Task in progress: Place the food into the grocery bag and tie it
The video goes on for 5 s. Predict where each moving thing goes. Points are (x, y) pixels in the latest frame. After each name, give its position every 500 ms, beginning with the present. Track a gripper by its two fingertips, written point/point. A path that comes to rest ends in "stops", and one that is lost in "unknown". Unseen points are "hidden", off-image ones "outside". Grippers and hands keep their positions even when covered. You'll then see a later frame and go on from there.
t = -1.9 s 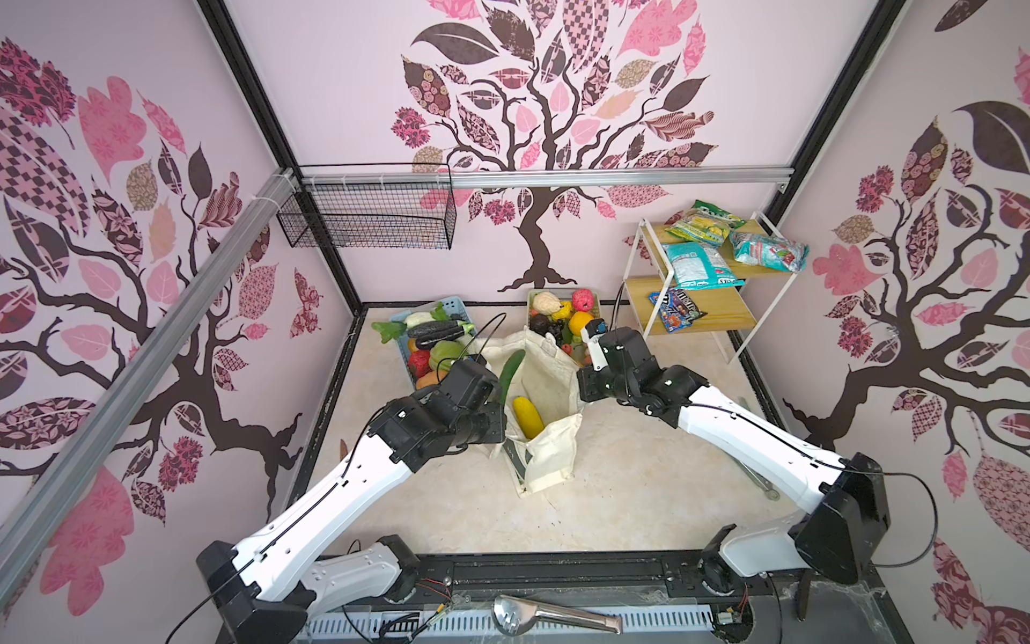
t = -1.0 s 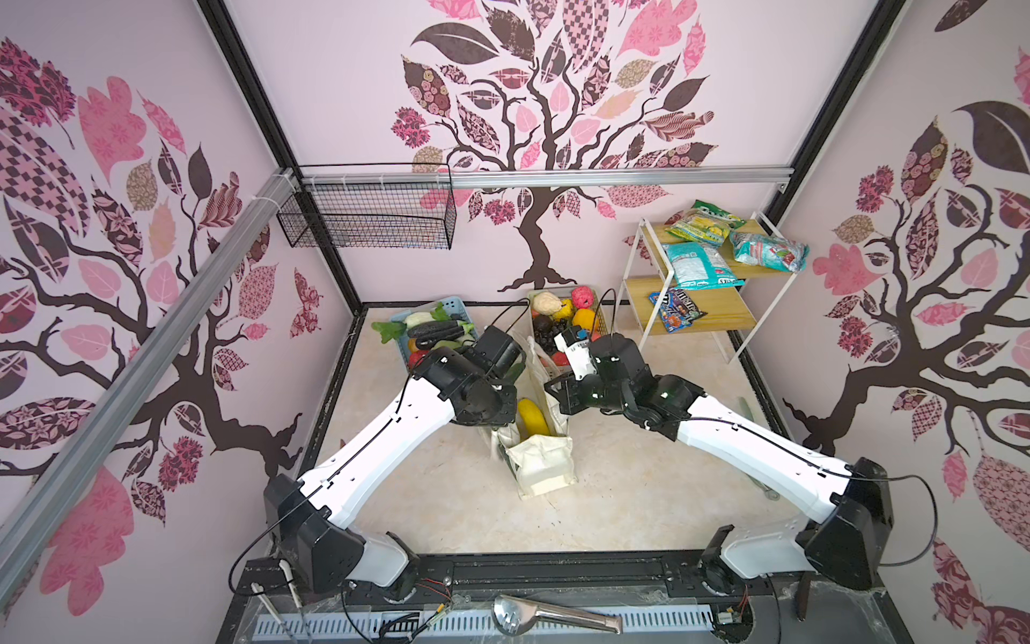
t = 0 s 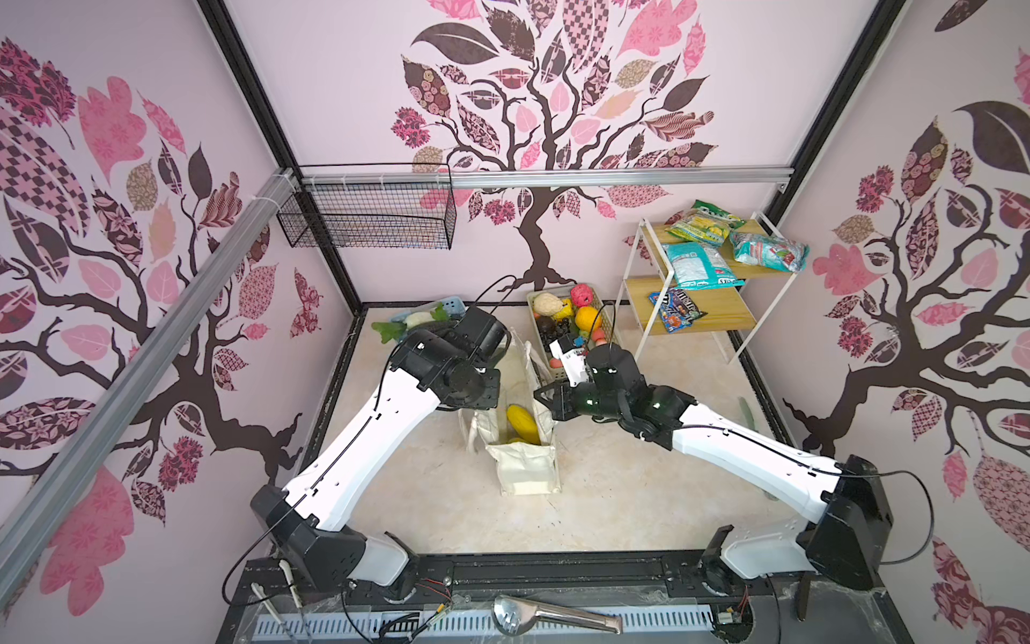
robot's left gripper: (474, 395)/(486, 396) (488, 397)/(499, 397) (504, 413)/(519, 413) (497, 390)/(522, 388) (438, 354)/(468, 347) (414, 348)/(442, 333) (429, 365)/(455, 351) (430, 356)/(460, 341) (431, 361)/(458, 349) (435, 356)/(457, 345) (429, 345)/(452, 333)

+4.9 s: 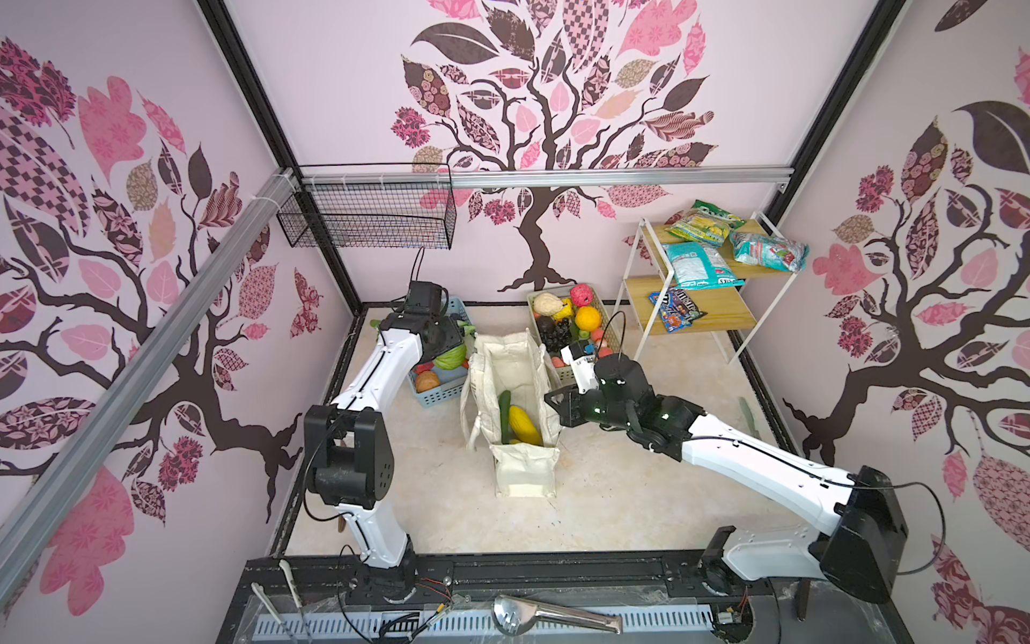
green cabbage: (449, 353) (452, 337) (466, 353) (484, 379) (502, 405) (511, 403) (513, 388) (486, 367) (485, 365) (502, 365) (511, 361)
robot's left gripper: (432, 349)/(454, 337) (429, 332)/(452, 319) (467, 337)/(490, 326) (505, 385)/(531, 380) (493, 398)/(522, 394) (485, 404)/(519, 400) (498, 380)/(531, 376) (453, 354)/(490, 350) (446, 357)/(479, 352) (488, 355)/(519, 353) (470, 341)/(505, 340)
robot's right gripper: (545, 399)/(545, 399) (544, 399)/(545, 399) (545, 398)/(546, 398) (548, 396)/(549, 396) (549, 396)/(550, 396) (549, 396)/(550, 396) (559, 397)/(559, 397) (566, 400)/(567, 400) (568, 404)/(569, 403) (569, 405)/(569, 405) (558, 390)/(559, 390)

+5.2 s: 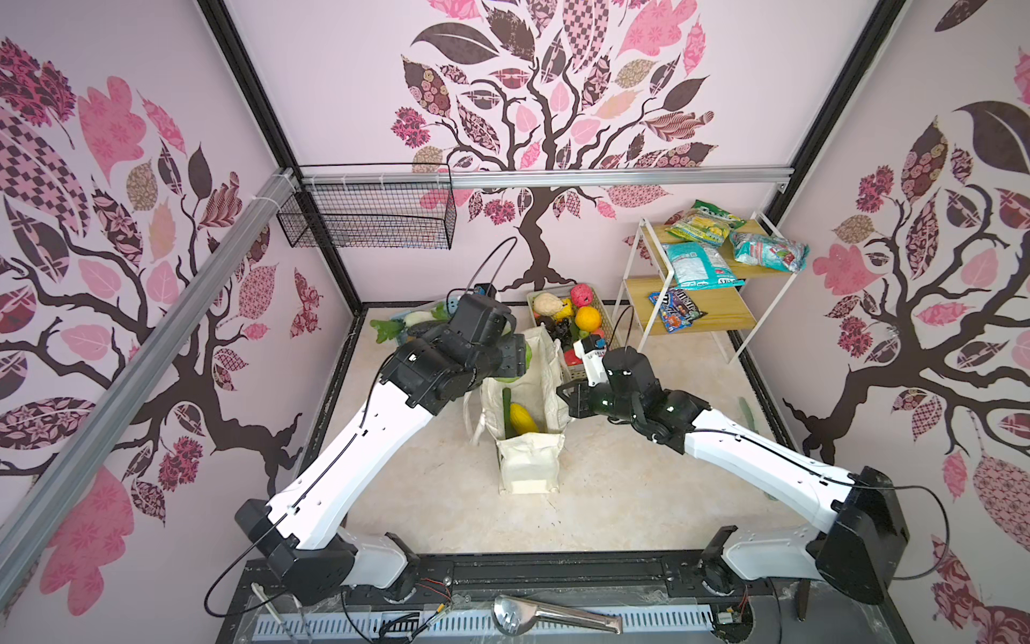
green cabbage: (512, 357) (519, 388) (525, 396) stops
robot's left gripper: (489, 348)/(523, 348) (504, 377)/(537, 378) (505, 383)/(545, 383) (500, 367)/(542, 365) (459, 335)/(494, 327) (422, 342)/(446, 331) (438, 365)/(452, 356) (449, 372)/(467, 360) (448, 373)/(464, 365) (450, 368)/(470, 358) (451, 370)/(475, 358)

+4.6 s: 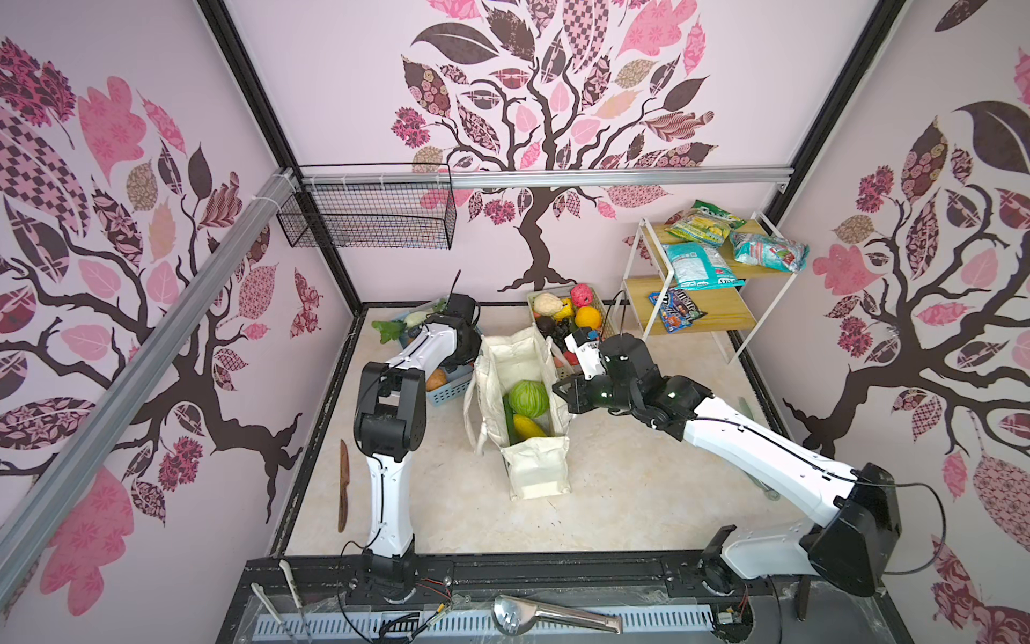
orange carrot: hidden hidden hidden hidden hidden (446, 319) (447, 320) (462, 319) (469, 325) (475, 336) (508, 365)
robot's left gripper: (453, 363)/(475, 352) (451, 369)/(473, 358) (438, 381)/(449, 374) (440, 378)/(447, 374) (441, 367)/(449, 362) (451, 361)/(458, 355) (453, 346)/(461, 339) (456, 332)/(464, 324) (466, 348)/(473, 343) (468, 353)/(475, 348) (505, 384)/(514, 382)

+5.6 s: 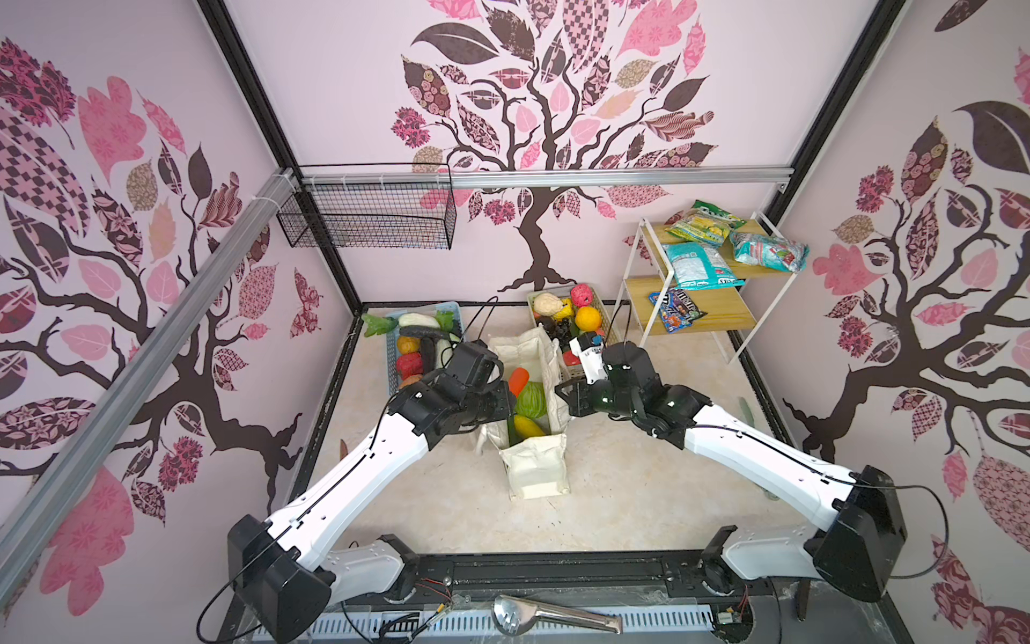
cream cloth grocery bag: (523, 411) (523, 411) (523, 411) (523, 411) (522, 410) (516, 402) (511, 384) (510, 375) (511, 371) stops
yellow mango: (530, 428) (531, 428) (531, 428) (531, 428) (530, 427) (523, 418) (513, 400) (508, 390) (507, 385) stops
green cabbage: (528, 399) (528, 399) (528, 399) (528, 399) (527, 398) (520, 391) (513, 376) (510, 368) stops
orange carrot: (513, 390) (515, 412) (513, 419) (513, 418) (512, 416) (507, 409) (500, 392) (497, 382) (495, 377) stops
robot's left gripper: (504, 403)/(515, 401) (510, 415)/(524, 414) (511, 387)/(541, 385) (468, 374)/(499, 371) (476, 396)/(490, 394) (483, 387)/(484, 387) (478, 369)/(479, 369) (475, 354)/(476, 354) (471, 347)/(472, 346) stops
robot's right gripper: (556, 389)/(557, 389) (554, 389)/(555, 389) (556, 389)/(556, 389) (556, 389)/(557, 389) (554, 389)/(554, 388) (543, 377)/(544, 377) (543, 358)/(544, 358) (549, 339)/(553, 338) (553, 344)/(572, 340) (579, 331)/(604, 329) (577, 331)/(605, 326)

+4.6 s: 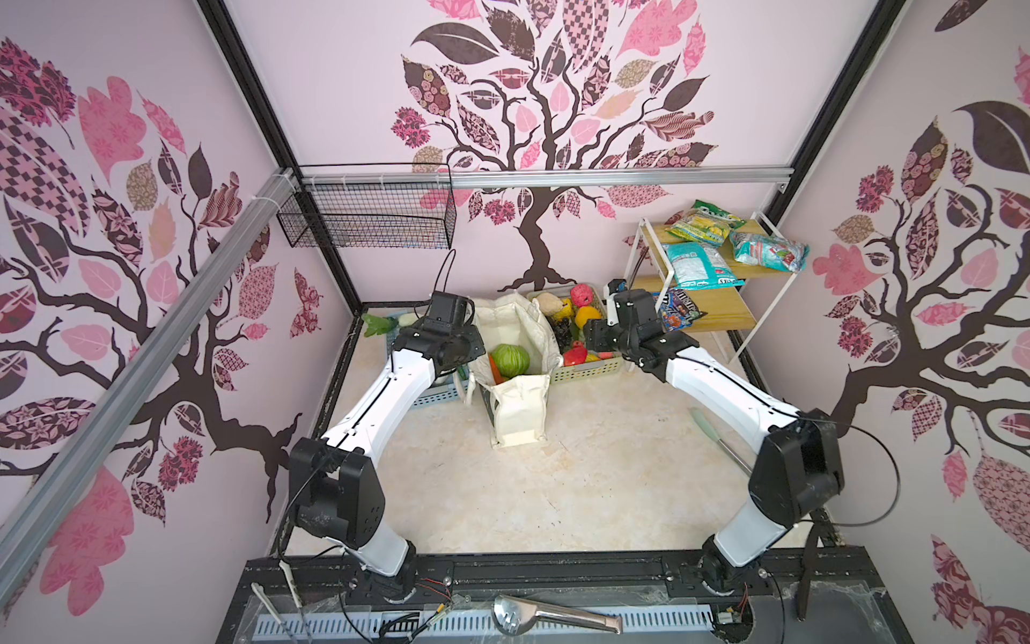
round orange fruit: (587, 319) (587, 319) (587, 319) hidden (584, 317) (584, 317) hidden hidden hidden hidden (576, 298)
robot's right gripper: (582, 329)/(609, 328) (576, 328)/(605, 323) (577, 323)/(607, 317) (573, 325)/(602, 319) (574, 329)/(598, 324) (578, 333)/(598, 329) (575, 314)/(603, 310) (571, 312)/(598, 307) (572, 320)/(595, 317) (577, 323)/(599, 320) (576, 304)/(600, 302)

